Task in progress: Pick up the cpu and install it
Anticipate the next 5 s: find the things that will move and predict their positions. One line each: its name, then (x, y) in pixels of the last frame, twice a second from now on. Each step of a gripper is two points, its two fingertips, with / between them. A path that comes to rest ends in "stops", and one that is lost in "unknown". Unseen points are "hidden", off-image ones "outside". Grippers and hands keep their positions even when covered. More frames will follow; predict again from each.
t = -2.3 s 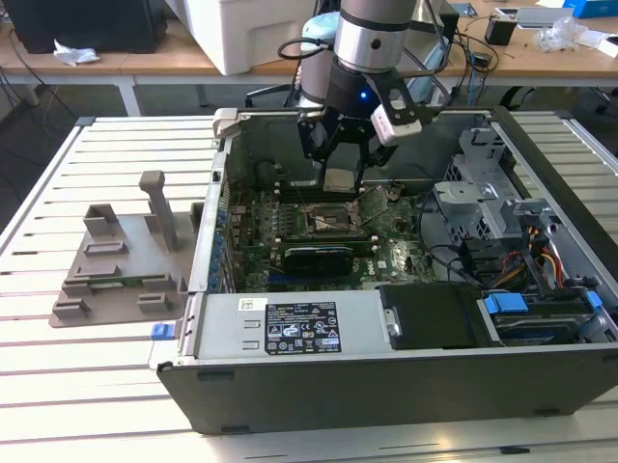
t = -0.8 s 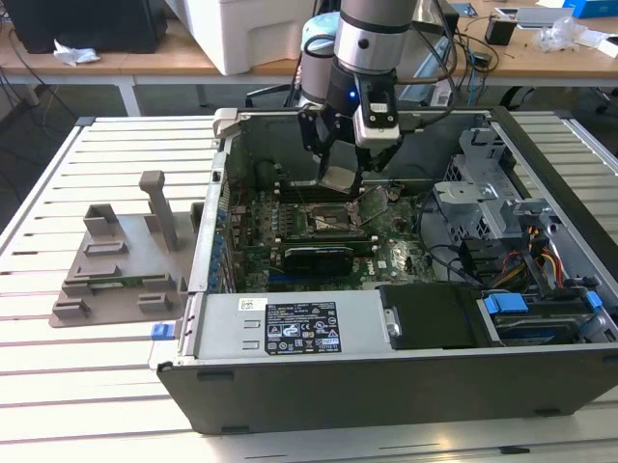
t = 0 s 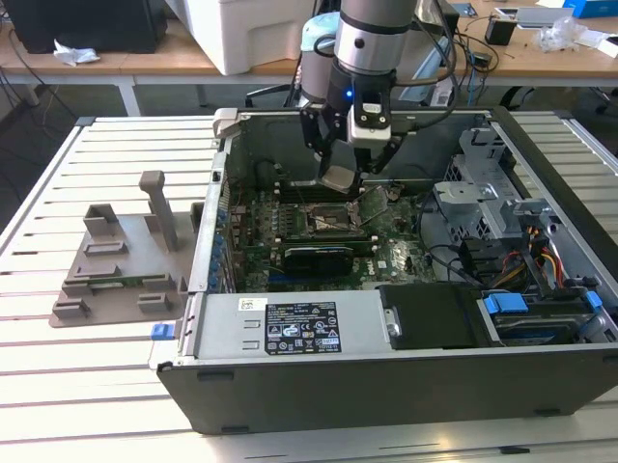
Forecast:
gripper: (349, 191)/(322, 179) (349, 191)/(323, 178) (349, 191)/(324, 177) (348, 191)/(325, 176) (348, 191)/(326, 175) (347, 191)/(328, 173) (347, 191)/(329, 173) (347, 191)/(331, 172) (346, 191)/(333, 171) stops

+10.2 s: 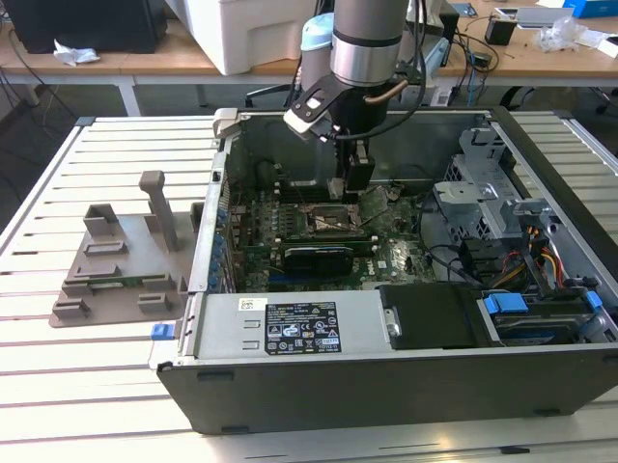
square silver CPU: (343, 188) (338, 195) (332, 201) (330, 207) (329, 213) stops
gripper: (344, 204)/(339, 184) (340, 209)/(336, 189) (332, 214)/(328, 194) (329, 221)/(326, 201) (329, 227)/(326, 207) (329, 228)/(326, 209) stops

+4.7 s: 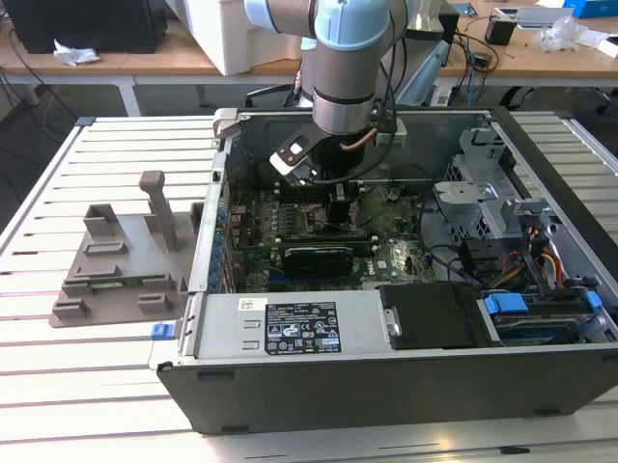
gripper: (329, 232)/(326, 209) (328, 232)/(325, 209) (327, 231)/(324, 208) (327, 231)/(324, 208) (326, 230)/(324, 207) (326, 229)/(324, 207) (327, 225)/(324, 202) (326, 219)/(325, 209) stops

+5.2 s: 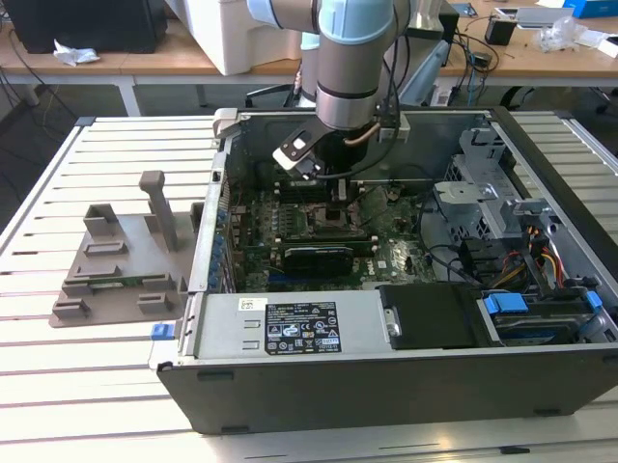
gripper: (329, 218)/(329, 218) (330, 207)/(330, 206) (331, 192)/(331, 192) (333, 169)/(333, 169) (334, 158)/(334, 158) (349, 161)/(349, 161) (377, 170)/(377, 169) (392, 174)/(392, 174) (399, 185)/(399, 185) (398, 192)/(398, 192) (395, 197)/(395, 197)

